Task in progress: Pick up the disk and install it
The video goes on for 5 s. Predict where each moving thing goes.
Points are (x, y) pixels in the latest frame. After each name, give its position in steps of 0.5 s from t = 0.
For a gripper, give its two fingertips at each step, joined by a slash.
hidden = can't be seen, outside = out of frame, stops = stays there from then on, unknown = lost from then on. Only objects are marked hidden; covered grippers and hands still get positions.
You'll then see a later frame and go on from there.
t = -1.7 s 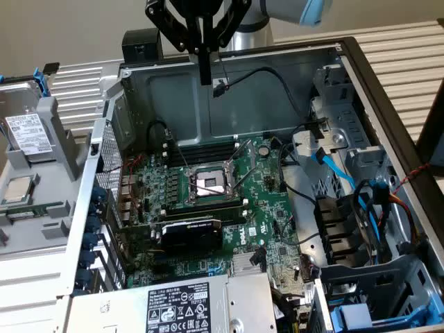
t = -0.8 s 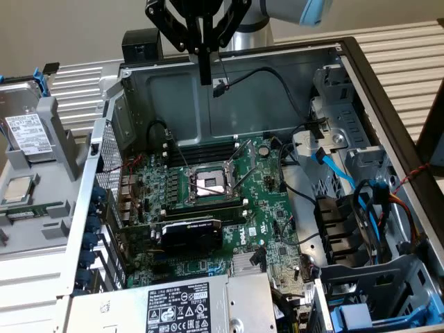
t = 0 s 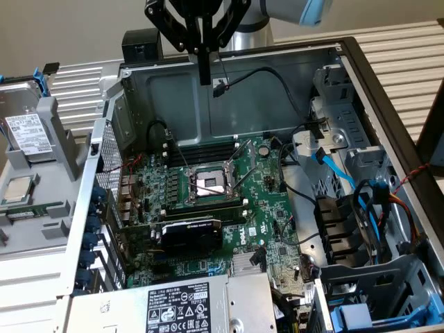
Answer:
black robot gripper: (203, 85)/(208, 84) (190, 85)/(195, 84) (177, 85)/(183, 85) (164, 86)/(170, 85) (152, 86)/(157, 85) (143, 85)/(149, 84) (135, 84)/(141, 83) (124, 84)/(130, 83) (112, 83)/(119, 83) (102, 84)/(108, 84) (92, 86)/(99, 85)

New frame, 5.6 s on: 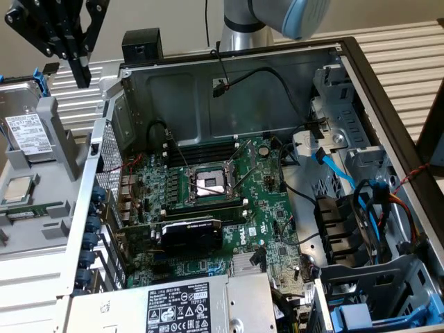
black robot gripper: (80, 87)/(87, 87) (70, 89)/(76, 88) (61, 89)/(67, 89) (53, 89)/(59, 88) (48, 86)/(54, 85) (45, 83)/(51, 82) (43, 80)/(49, 79) (41, 77)/(47, 76) (39, 73)/(46, 73) (36, 69)/(42, 69) (31, 64)/(38, 63)

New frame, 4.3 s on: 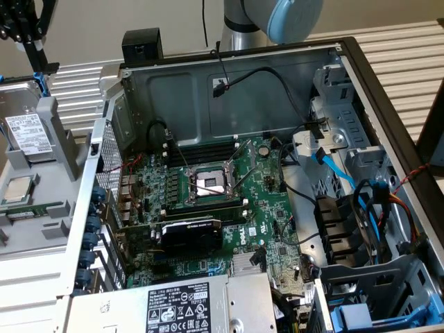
black robot gripper: (37, 71)/(44, 71) (33, 66)/(40, 66) (28, 61)/(35, 60) (17, 62)/(23, 61) (11, 60)/(17, 59) (8, 55)/(14, 54) outside outside outside outside outside

